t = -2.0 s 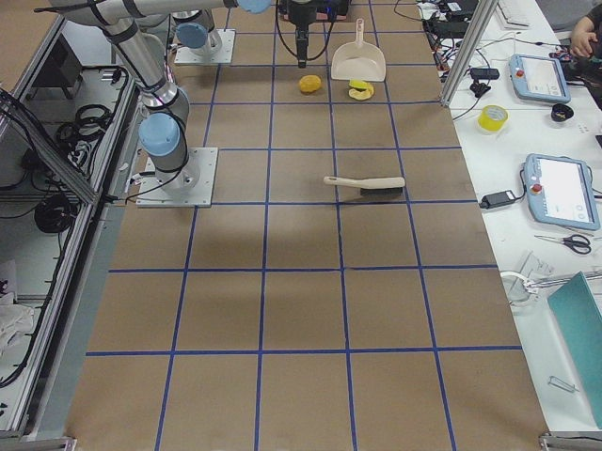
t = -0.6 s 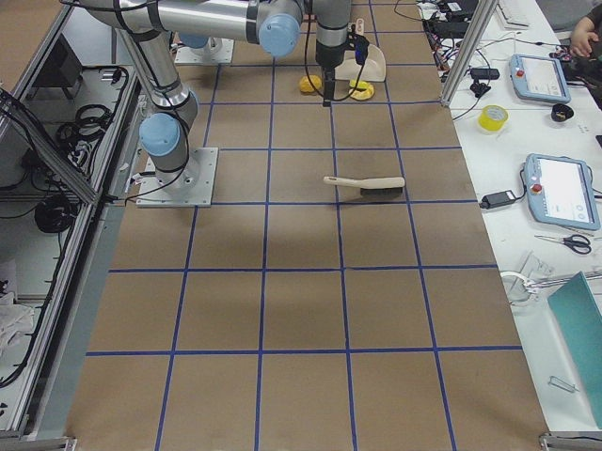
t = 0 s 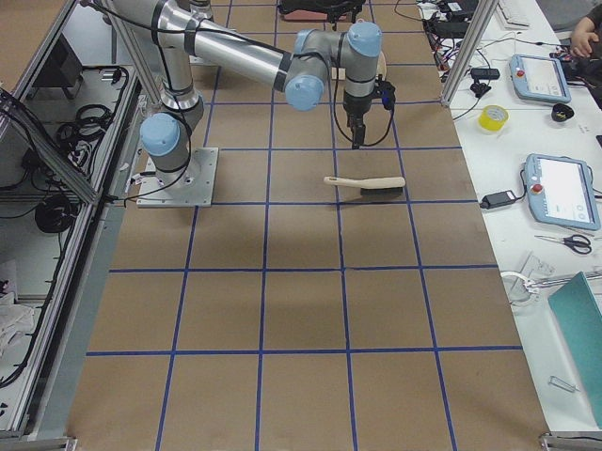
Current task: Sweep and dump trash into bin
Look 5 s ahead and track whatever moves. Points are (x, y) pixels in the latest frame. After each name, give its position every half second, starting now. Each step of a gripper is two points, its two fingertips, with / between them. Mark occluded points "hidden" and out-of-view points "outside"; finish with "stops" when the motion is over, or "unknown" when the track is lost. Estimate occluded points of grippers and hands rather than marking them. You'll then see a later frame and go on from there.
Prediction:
cream hand brush with black bristles: (370, 185) (370, 185) (370, 185) (370, 185) (370, 184) (369, 164) (368, 145) (367, 125) (361, 111) (355, 98) (352, 85)
robot's left gripper: (353, 25)/(336, 31) (363, 29)/(344, 30) (368, 33)/(349, 34) (367, 36)/(349, 37) (362, 38)/(355, 38) stops
robot's right gripper: (350, 128)/(355, 149) (344, 156)/(348, 176) (340, 171)/(345, 190) (335, 175)/(339, 192) (335, 180)/(337, 190) (335, 182)/(336, 188) (339, 160)/(340, 166) (333, 123)/(334, 128) (325, 102)/(325, 106) (324, 93)/(324, 97) (324, 84)/(323, 87)

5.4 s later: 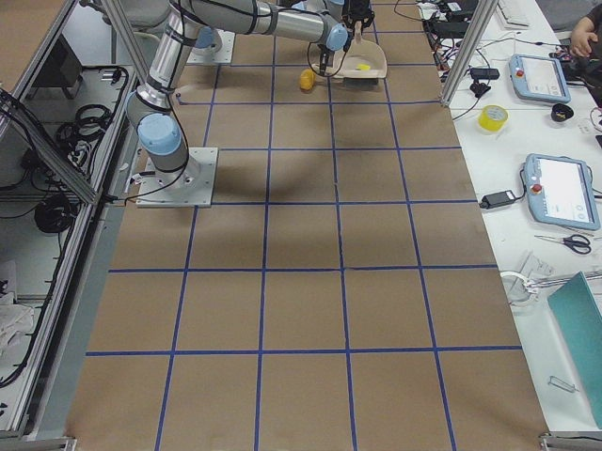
cream hand brush with black bristles: (350, 76) (350, 63) (352, 64) (355, 67) (339, 75) (320, 82) (309, 85) (309, 77) (309, 68) (311, 58) (327, 66)
beige dustpan: (360, 57) (360, 57) (347, 54) (333, 50) (321, 52) (310, 54) (303, 55) (303, 55) (303, 55) (303, 55) (312, 38)
orange-yellow potato-like lump: (307, 80) (307, 80) (307, 80) (307, 80) (307, 79) (307, 78) (307, 74) (307, 65) (303, 58) (293, 55) hidden
yellow sponge: (363, 68) (366, 53) (356, 48) (344, 45) (332, 47) (320, 50) (312, 51) (312, 50) (313, 49) (313, 49) hidden
curved yellow bread piece: hidden (371, 61) (360, 58) (347, 55) (335, 57) (322, 60) (315, 61) (315, 60) (316, 58) (315, 56) hidden
robot's left gripper: (361, 36)/(354, 37) (361, 36)/(354, 37) (360, 35)/(354, 35) (341, 29)/(334, 29) (314, 26)/(307, 26) (306, 32)/(300, 32) stops
robot's right gripper: (323, 71)/(322, 75) (322, 54)/(321, 58) (323, 55)/(322, 59) (326, 58)/(325, 62) (303, 66)/(301, 70) (283, 74)/(282, 78) (280, 79)/(279, 83) (281, 75)/(280, 79) (284, 55)/(282, 59) (285, 50)/(283, 55) (287, 55)/(285, 59)

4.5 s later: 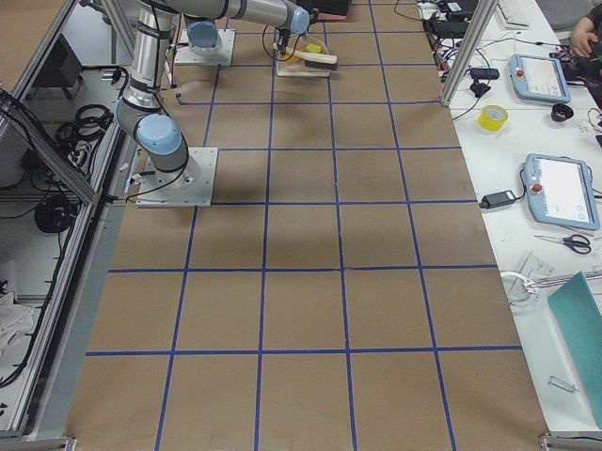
cream hand brush with black bristles: (311, 58) (327, 66) (343, 74) (364, 99) (381, 136) (380, 158) (378, 180) (375, 185) (372, 186) stops
beige dustpan: (303, 55) (313, 38) (322, 21) (327, 11) hidden hidden hidden hidden hidden (367, 4) (368, 29)
robot's left gripper: (308, 33)/(301, 33) (310, 30)/(303, 31) (318, 13)/(312, 13) outside outside outside outside outside outside outside (368, 14)/(362, 16)
robot's right gripper: (285, 51)/(283, 55) (287, 55)/(285, 59) (305, 61)/(304, 64) (332, 90)/(331, 94) (348, 140)/(349, 145) (353, 171)/(353, 177) (345, 178)/(346, 183) (342, 179)/(342, 185) (337, 178)/(337, 184) stops

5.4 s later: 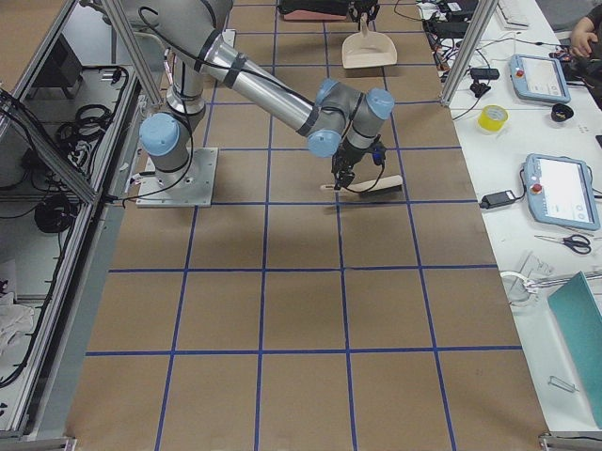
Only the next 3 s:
beige dustpan: (369, 47) (366, 50) (363, 52) stops
robot's left gripper: (367, 30)/(360, 31) (363, 37)/(356, 37) (359, 36)/(353, 36) (363, 31)/(350, 31) (355, 13)/(340, 17) outside/(313, 5) outside
robot's right gripper: (334, 174)/(336, 189) (335, 172)/(337, 190) (351, 153)/(353, 174) (365, 109)/(365, 129) (346, 73)/(346, 92) (338, 61)/(339, 79) (337, 63)/(338, 82)

